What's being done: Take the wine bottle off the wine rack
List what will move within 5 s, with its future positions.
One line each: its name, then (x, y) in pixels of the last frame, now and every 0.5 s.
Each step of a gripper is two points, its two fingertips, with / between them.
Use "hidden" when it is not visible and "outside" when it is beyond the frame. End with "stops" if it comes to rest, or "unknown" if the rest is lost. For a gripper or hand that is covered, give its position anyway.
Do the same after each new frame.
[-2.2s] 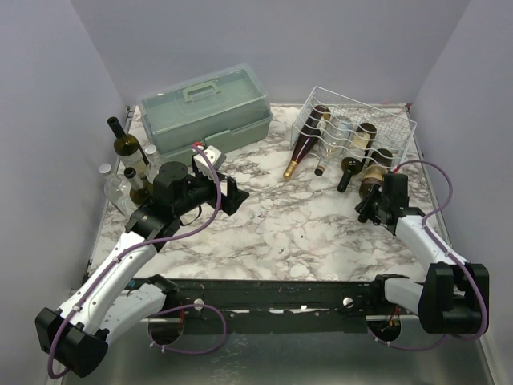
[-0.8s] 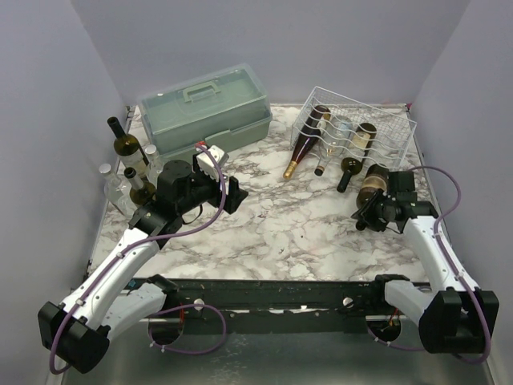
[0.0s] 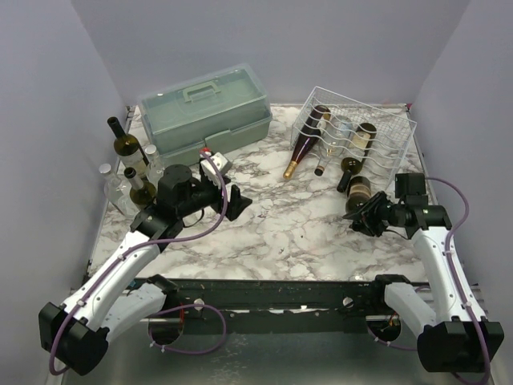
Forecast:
dark wine bottle with brown label: (358, 199) (352, 202) (349, 200) (346, 201) (344, 203) (343, 204) (340, 207) (330, 211) (315, 216) (298, 220) (274, 216)
robot's left gripper: (232, 180)/(252, 200) (266, 208)/(275, 240) (307, 211)/(312, 244) (337, 197)/(349, 228) (340, 193)/(356, 221) (340, 191)/(357, 217) (342, 194)/(356, 216) (332, 200)/(346, 222) (319, 202)/(332, 224) (298, 204)/(314, 226) (275, 201)/(294, 220)
robot's right gripper: (345, 218)/(350, 225) (340, 216)/(343, 224) (340, 209)/(342, 218) (337, 211)/(338, 220) (336, 212)/(337, 221) (336, 212)/(337, 221) (334, 214)/(336, 223) (332, 206)/(335, 229) (329, 206)/(335, 234) (329, 199)/(338, 218) (332, 192)/(348, 188)

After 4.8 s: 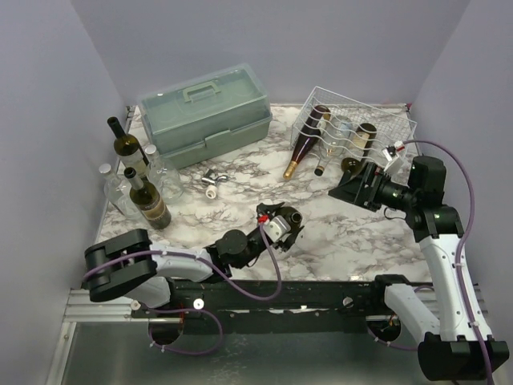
dark wine bottle with brown label: (287, 219) (258, 213) (229, 208) (204, 205) (191, 201) (190, 199) (193, 185) (196, 177) stops
robot's left gripper: (287, 204)/(304, 224) (253, 198)/(274, 213) (214, 192)/(237, 200) (190, 189)/(215, 191) (173, 186)/(197, 181) (171, 185)/(196, 180) (176, 171)/(200, 167) (179, 163)/(202, 159) stops
robot's right gripper: (331, 191)/(344, 197) (333, 198)/(352, 186) (337, 198)/(357, 187) (338, 196)/(360, 186) stops

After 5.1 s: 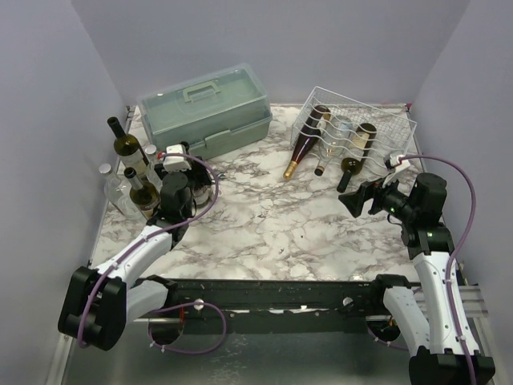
robot's left gripper: (178, 166)/(202, 161) (173, 163)/(201, 157) (171, 159)/(201, 155) (165, 164)/(196, 166) (179, 172)/(207, 183) (219, 187)/(238, 203) (249, 190)/(269, 209) stops
robot's right gripper: (341, 195)/(363, 185) (341, 195)/(363, 185) (341, 195)/(363, 185) (341, 195)/(363, 185) (338, 199)/(358, 187) (337, 194)/(356, 184) (337, 191)/(358, 184) (330, 183)/(354, 181) (335, 173)/(361, 180) stops

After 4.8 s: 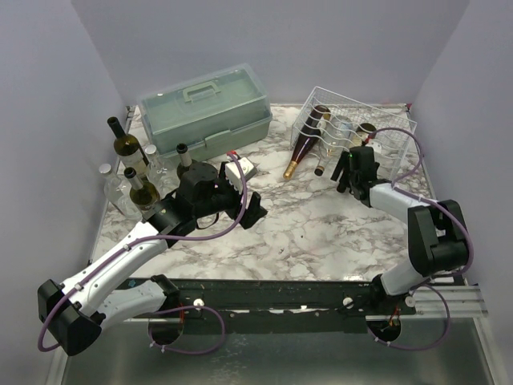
green wine bottle with cream label: (357, 153) (357, 153) (356, 154) (355, 155) (354, 156) (352, 159) (352, 165) (351, 171) (350, 177) (349, 186) (348, 194)
robot's right gripper: (337, 172)/(357, 180) (336, 175)/(352, 183) (336, 177)/(350, 183) (337, 176)/(348, 182) (339, 178)/(346, 182) (336, 183)/(342, 186) (335, 186)/(342, 190) (336, 191)/(343, 195) (337, 200)/(343, 204) (337, 208)/(344, 213) (338, 220)/(345, 225)

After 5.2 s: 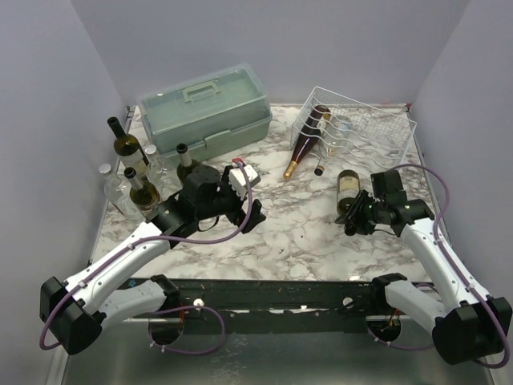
green wine bottle with cream label: (348, 197) (338, 199) (329, 200) (316, 179) (310, 173) (303, 193) (299, 206) (297, 208) (296, 210) (294, 213) (292, 217)
robot's left gripper: (249, 193)/(266, 217) (261, 212)/(268, 244) (270, 214)/(273, 248) (268, 209)/(273, 244) (268, 207)/(273, 241) (277, 209)/(280, 243) (297, 202)/(297, 233) (308, 197)/(307, 226) (308, 197)/(306, 222) (307, 200)/(305, 223) (301, 206)/(299, 229)
robot's right gripper: (338, 222)/(344, 226) (333, 226)/(339, 231) (329, 230)/(335, 234) (328, 211)/(335, 211) (333, 206)/(338, 202) (332, 221)/(335, 215) (328, 231)/(331, 225) (326, 233)/(329, 228) (325, 233)/(328, 228) (324, 234)/(327, 230) (315, 235)/(321, 225)

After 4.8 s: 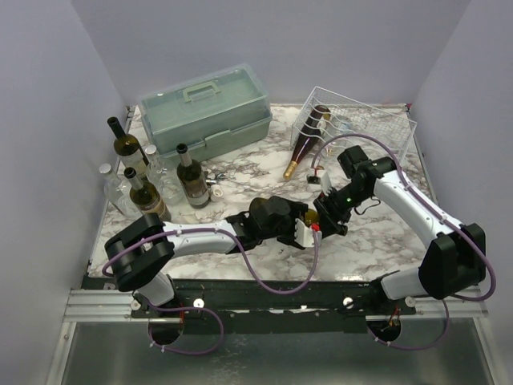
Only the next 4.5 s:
green wine bottle with cream label: (293, 216) (292, 219) (287, 225) (286, 227) (285, 229) (285, 232) (285, 232) (288, 230) (290, 222) (291, 208)
robot's left gripper: (302, 205)/(301, 228) (297, 208)/(298, 232) (293, 212)/(299, 236) (294, 218)/(304, 241) (292, 220)/(302, 242) (293, 218)/(304, 241) (294, 217)/(304, 240) (295, 213)/(307, 240) (281, 207)/(296, 233) (261, 202)/(280, 224)
robot's right gripper: (317, 237)/(323, 228) (311, 216)/(318, 202) (311, 202)/(312, 181) (319, 215)/(311, 178) (315, 223)/(308, 189) (310, 216)/(304, 191) (305, 208)/(302, 196) (303, 201)/(300, 192) (298, 192)/(297, 184) (294, 179)/(293, 171)

